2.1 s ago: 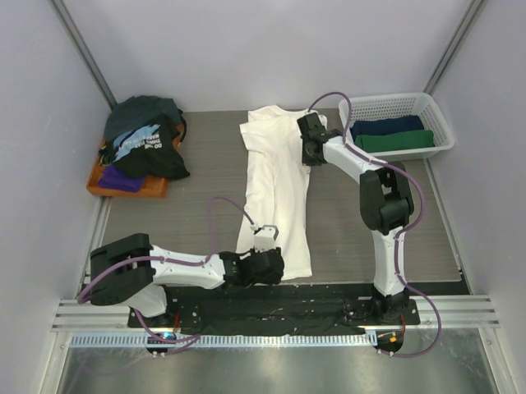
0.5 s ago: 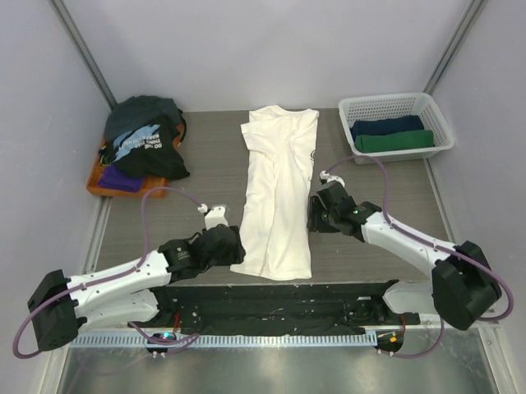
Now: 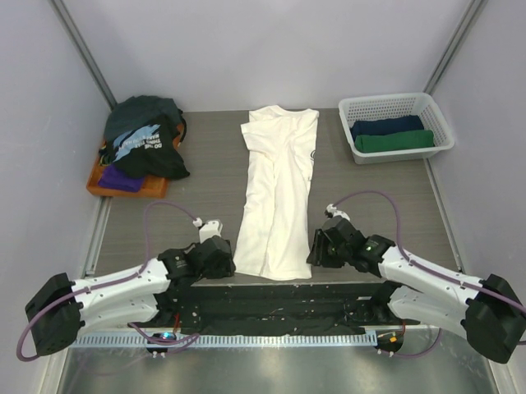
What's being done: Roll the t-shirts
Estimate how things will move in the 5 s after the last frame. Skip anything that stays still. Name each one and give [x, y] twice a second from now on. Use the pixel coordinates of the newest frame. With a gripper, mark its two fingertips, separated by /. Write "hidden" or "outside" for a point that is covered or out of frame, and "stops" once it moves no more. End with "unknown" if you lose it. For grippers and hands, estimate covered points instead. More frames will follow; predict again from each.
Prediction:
white t-shirt: [278, 191] [278, 191] [278, 191] [278, 190] [279, 186] [279, 181] stops
robot's left gripper: [222, 267]/[234, 266] [231, 264]/[238, 263] [238, 267]/[238, 267] [240, 262]/[240, 262] [241, 251]/[241, 251] [240, 241]/[240, 241] [234, 235]/[245, 228] [240, 235]/[242, 234] [242, 233]/[244, 232] [238, 238]/[244, 235] [231, 231]/[242, 227]
robot's right gripper: [307, 261]/[317, 261] [307, 274]/[314, 274] [312, 275]/[312, 275] [310, 269]/[310, 269] [314, 258]/[314, 258] [315, 249]/[315, 249] [310, 228]/[322, 231] [293, 248]/[293, 248] [271, 246]/[271, 246] [268, 240]/[268, 240] [274, 224]/[277, 225]

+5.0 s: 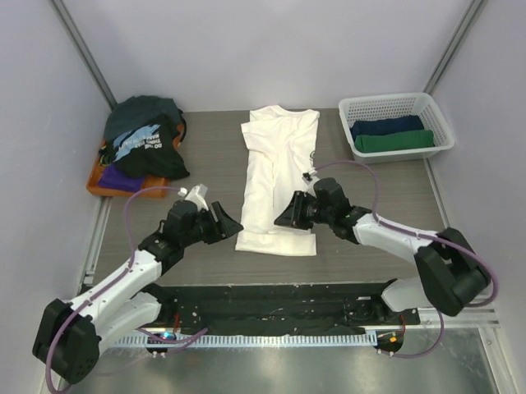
robot's left gripper: [231, 230]/[242, 226] [225, 234]/[240, 230] [222, 245]/[237, 241] [226, 249]/[238, 245] [229, 251]/[238, 248] [233, 249]/[241, 247] [239, 247]/[239, 247] [239, 253]/[239, 253] [243, 242]/[243, 242] [242, 232]/[242, 232] [243, 222]/[243, 222]
robot's right gripper: [275, 223]/[278, 223] [296, 230]/[304, 232] [315, 245]/[327, 249] [314, 252]/[323, 255] [314, 253]/[315, 254] [313, 253]/[313, 253] [314, 255]/[314, 255] [317, 260]/[317, 260] [317, 248]/[317, 248] [319, 234]/[319, 234] [318, 222]/[318, 222]

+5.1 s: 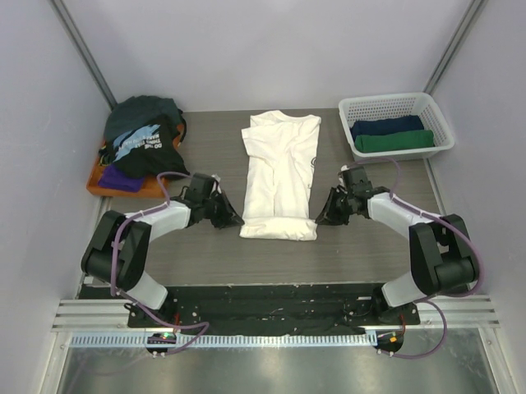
robot's left gripper: [242, 222]/[243, 222] [240, 215]/[243, 213] [240, 215]/[242, 213] [233, 211]/[239, 208] [245, 211]/[248, 210] [255, 213]/[256, 212] [259, 220]/[260, 219] [249, 219]/[250, 218] [241, 225]/[249, 223] [238, 236]/[246, 234] [243, 233]/[243, 233]
robot's right gripper: [318, 221]/[319, 222] [305, 205]/[306, 206] [275, 229]/[275, 229] [273, 221]/[273, 221] [270, 219]/[270, 219] [273, 209]/[273, 209] [285, 229]/[285, 229] [297, 221]/[297, 221] [310, 227]/[315, 229] [315, 236]/[323, 238] [314, 236]/[314, 236]

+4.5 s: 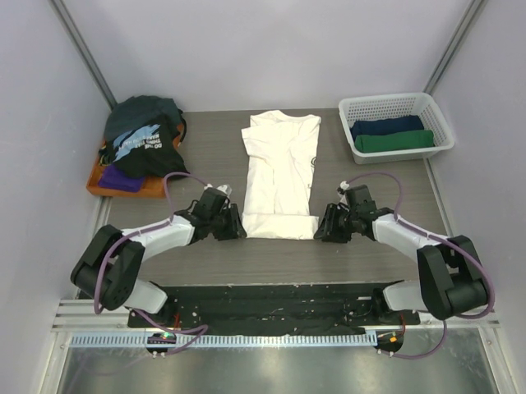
robot's left gripper: [238, 236]/[246, 234] [243, 233]/[243, 233] [242, 229]/[242, 229] [231, 241]/[240, 239] [234, 213]/[240, 211] [238, 212]/[243, 211] [246, 211]/[246, 211] [245, 209]/[245, 209] [244, 209]/[249, 207] [243, 193]/[249, 190] [249, 192]/[251, 191]
robot's right gripper: [315, 236]/[323, 239] [314, 236]/[314, 236] [322, 232]/[322, 232] [322, 238]/[329, 240] [312, 210]/[317, 212] [305, 211]/[310, 213] [303, 210]/[303, 210] [314, 209]/[314, 209] [319, 205]/[327, 207] [311, 194]/[318, 197] [311, 189]/[315, 191]

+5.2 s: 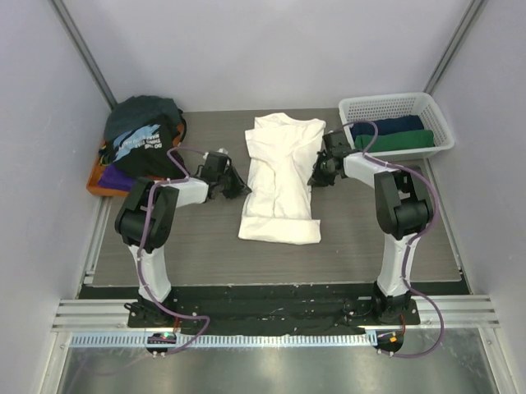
robot's left gripper: [249, 191]/[249, 191] [240, 197]/[240, 197] [241, 194]/[241, 194] [243, 193]/[243, 193] [228, 205]/[236, 200] [231, 242]/[240, 237] [237, 242]/[242, 239] [242, 237]/[242, 237] [240, 243]/[240, 243] [240, 233]/[240, 233] [238, 215]/[238, 215]
robot's right gripper: [309, 184]/[310, 185] [300, 183]/[302, 183] [316, 181]/[324, 182] [308, 181]/[315, 182] [323, 210]/[331, 211] [318, 235]/[326, 236] [317, 235]/[323, 237] [320, 234]/[320, 234] [320, 240]/[320, 240] [315, 232]/[315, 232] [313, 211]/[313, 211]

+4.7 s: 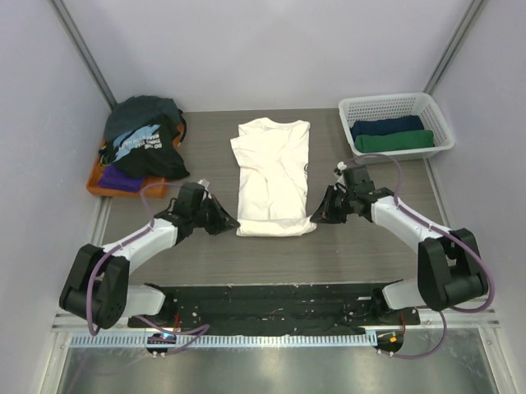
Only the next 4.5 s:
robot's left gripper: [238, 224]/[238, 224] [238, 212]/[238, 212] [231, 199]/[236, 195] [243, 205]/[245, 203] [247, 210]/[248, 210] [234, 203]/[241, 200] [232, 228]/[241, 224] [237, 224]/[243, 222] [241, 222]/[241, 222] [240, 238]/[240, 238]
robot's right gripper: [313, 220]/[313, 220] [314, 206]/[314, 206] [315, 193]/[321, 196] [292, 205]/[292, 205] [289, 211]/[289, 211] [302, 199]/[310, 203] [315, 221]/[325, 224] [308, 220]/[317, 222] [312, 222]/[312, 222] [312, 240]/[312, 240]

